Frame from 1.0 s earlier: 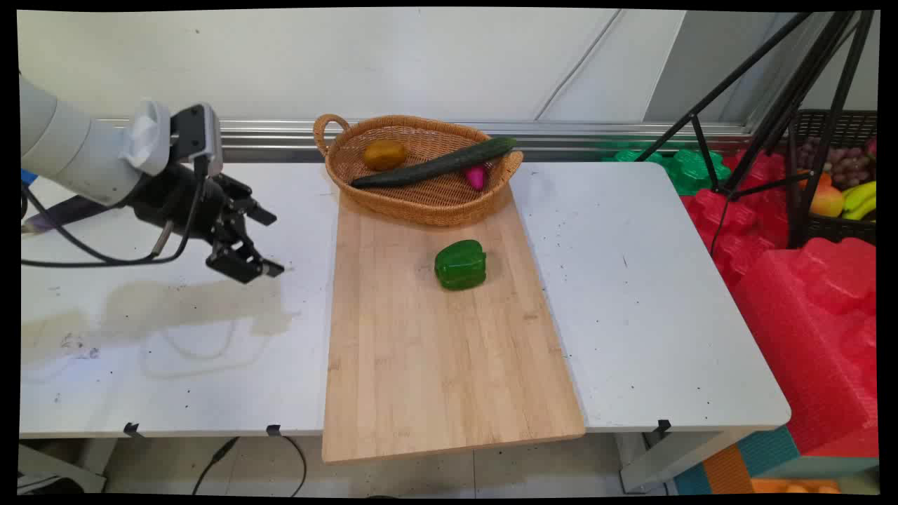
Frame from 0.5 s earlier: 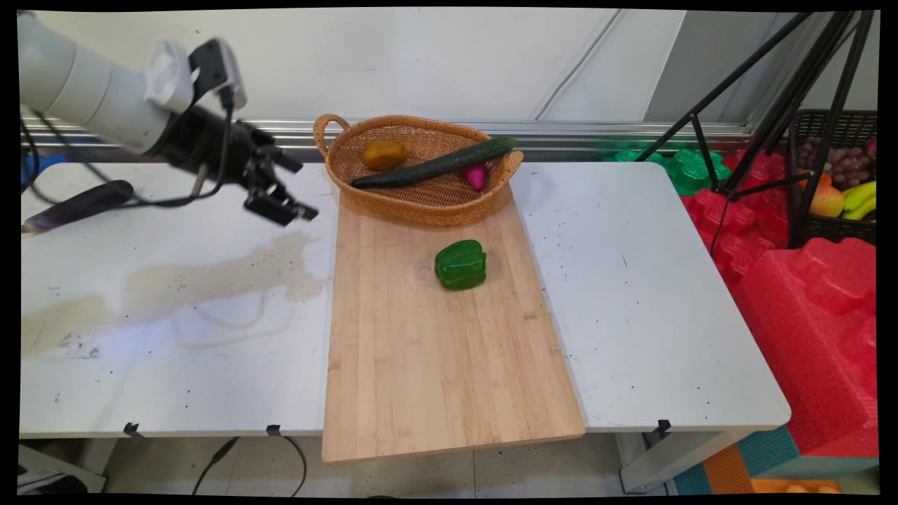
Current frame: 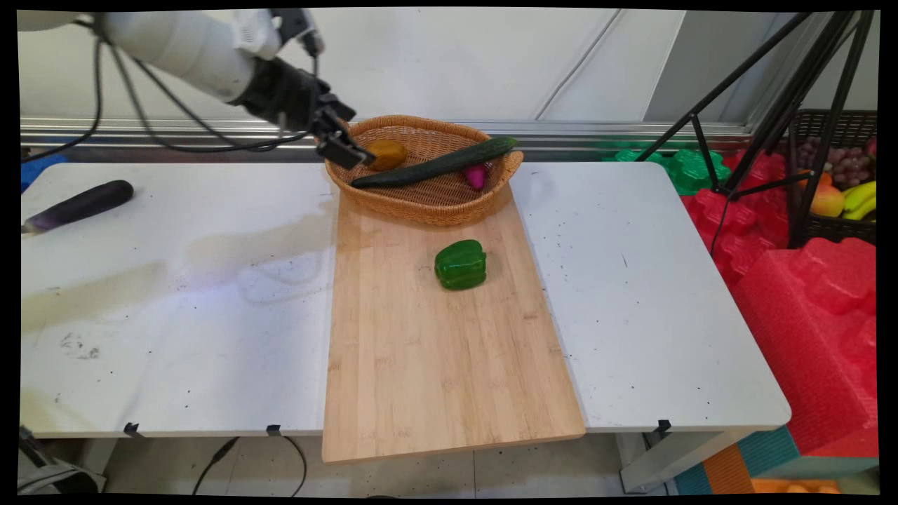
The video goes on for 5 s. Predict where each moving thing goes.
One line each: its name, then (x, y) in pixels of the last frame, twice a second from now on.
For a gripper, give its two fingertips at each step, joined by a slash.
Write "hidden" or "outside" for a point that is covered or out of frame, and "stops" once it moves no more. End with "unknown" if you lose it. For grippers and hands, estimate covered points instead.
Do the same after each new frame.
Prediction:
long green cucumber: (435, 166) (435, 166) (435, 166) (435, 166) (436, 155) (439, 128) (440, 114) (436, 130) (428, 202) (419, 272) (417, 315)
black robot gripper: (373, 160)/(354, 115) (408, 160)/(391, 119) (423, 175)/(414, 138) (430, 183)/(424, 151) (432, 171)/(427, 144) (433, 145)/(427, 119) (432, 132)/(425, 105) (426, 151)/(421, 122) (416, 223)/(415, 193) (411, 293)/(411, 263) (411, 335)/(412, 306)

